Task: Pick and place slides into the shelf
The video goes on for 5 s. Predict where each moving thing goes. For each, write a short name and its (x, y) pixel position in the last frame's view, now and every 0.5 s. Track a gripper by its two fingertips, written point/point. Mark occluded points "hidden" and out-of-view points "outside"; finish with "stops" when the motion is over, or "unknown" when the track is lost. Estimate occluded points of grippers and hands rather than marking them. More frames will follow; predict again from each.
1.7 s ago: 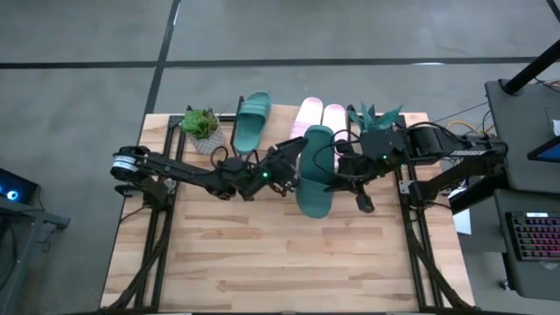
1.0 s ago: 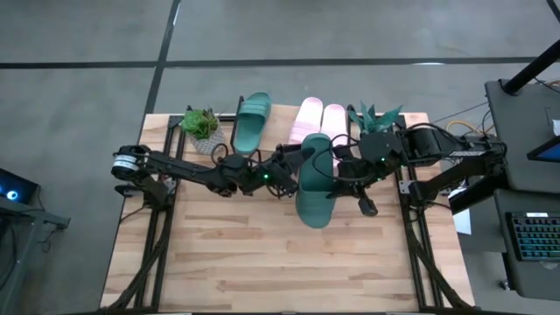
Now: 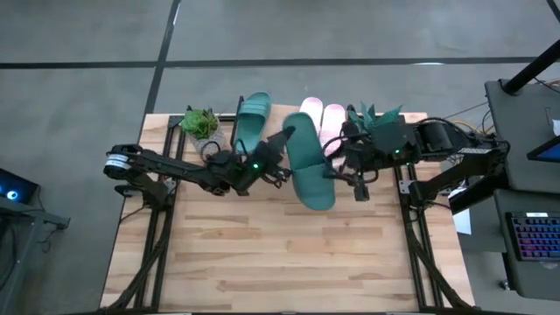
teal slide sandal: (309, 161) (299, 140) (291, 121) (291, 118) (297, 126) (295, 126) (296, 127) (297, 129) (299, 129) (296, 148) (294, 167)
robot's left gripper: (292, 126)/(292, 126) (264, 106)/(264, 108) (258, 97)/(259, 98) (257, 93)/(258, 95) (268, 99)/(268, 101) (269, 100)/(269, 102) (271, 100)/(273, 104) (272, 99)/(276, 106) (260, 95)/(268, 107) (245, 116)/(255, 132) (248, 141)/(255, 162)
robot's right gripper: (324, 177)/(322, 163) (326, 163)/(325, 148) (319, 173)/(317, 163) (320, 162)/(318, 153) (317, 154)/(316, 145) (312, 153)/(312, 152) (310, 153)/(310, 151) (310, 153)/(310, 152) (315, 150)/(315, 148) (327, 155)/(327, 153) (324, 176)/(324, 174)

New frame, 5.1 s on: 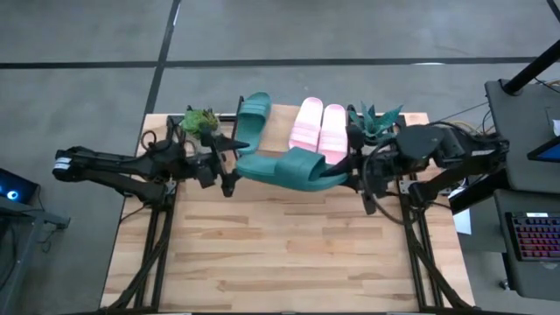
teal slide sandal: (293, 171) (289, 167) (291, 158) (285, 128) (279, 98) (303, 97) (306, 94) (303, 94) (302, 96) (304, 94) (310, 90)
robot's left gripper: (249, 145)/(255, 166) (256, 155)/(261, 172) (260, 156)/(260, 158) (247, 125)/(248, 127) (255, 115)/(256, 117) (283, 111)/(283, 112) (288, 108)/(288, 109) (289, 108)/(288, 109) (289, 107)/(289, 107) (291, 106)/(290, 108) (287, 104)/(290, 113)
robot's right gripper: (321, 178)/(321, 176) (316, 175)/(315, 173) (315, 168)/(315, 165) (323, 137)/(326, 122) (321, 110)/(327, 99) (309, 110)/(315, 96) (315, 98)/(321, 85) (315, 85)/(320, 73) (318, 80)/(319, 79) (319, 77)/(319, 76) (320, 71)/(320, 71)

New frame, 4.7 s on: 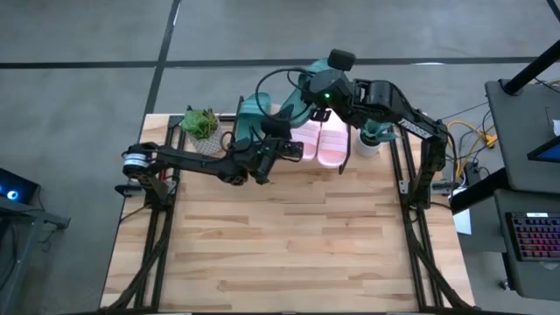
teal slide sandal: (306, 93) (312, 88) (318, 83) (310, 87) (287, 100) (283, 107) (279, 113) (278, 116) stops
robot's left gripper: (290, 105)/(291, 109) (286, 105)/(291, 116) (290, 125)/(294, 142) (261, 134)/(264, 155) (231, 132)/(234, 154) (232, 132)/(235, 153) (234, 132)/(238, 153) (227, 131)/(231, 152) (230, 131)/(233, 152) (229, 130)/(233, 151) (234, 132)/(237, 153)
robot's right gripper: (319, 75)/(319, 75) (321, 70)/(321, 70) (322, 68)/(322, 68) (312, 71)/(312, 71) (288, 84)/(288, 84) (282, 97)/(282, 97) (278, 100)/(278, 100) (275, 102)/(275, 102) (277, 107)/(277, 106) (280, 110)/(281, 102) (285, 102)/(287, 92)

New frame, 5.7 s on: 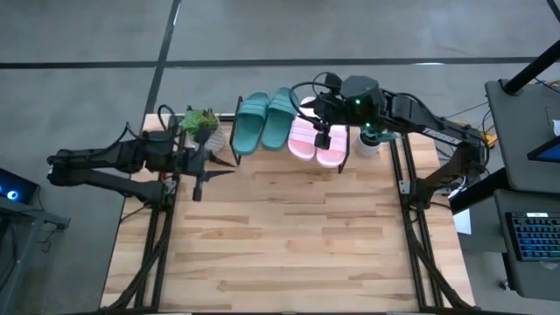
robot's left gripper: (236, 166)/(235, 170) (224, 174)/(224, 174) (215, 178)/(215, 178) (216, 179)/(216, 179) (217, 179)/(217, 179) (218, 180)/(218, 180) (217, 180)/(217, 180) (217, 180)/(217, 180) (218, 182)/(218, 182) (221, 189)/(221, 189) (221, 189)/(221, 189)
robot's right gripper: (298, 116)/(300, 108) (298, 122)/(299, 115) (299, 126)/(300, 121) (322, 170)/(322, 166) (323, 190)/(323, 187) (307, 157)/(307, 157) (341, 167)/(341, 167) (362, 168)/(362, 168) (354, 180)/(354, 180) (354, 179)/(354, 179) (355, 184)/(355, 184)

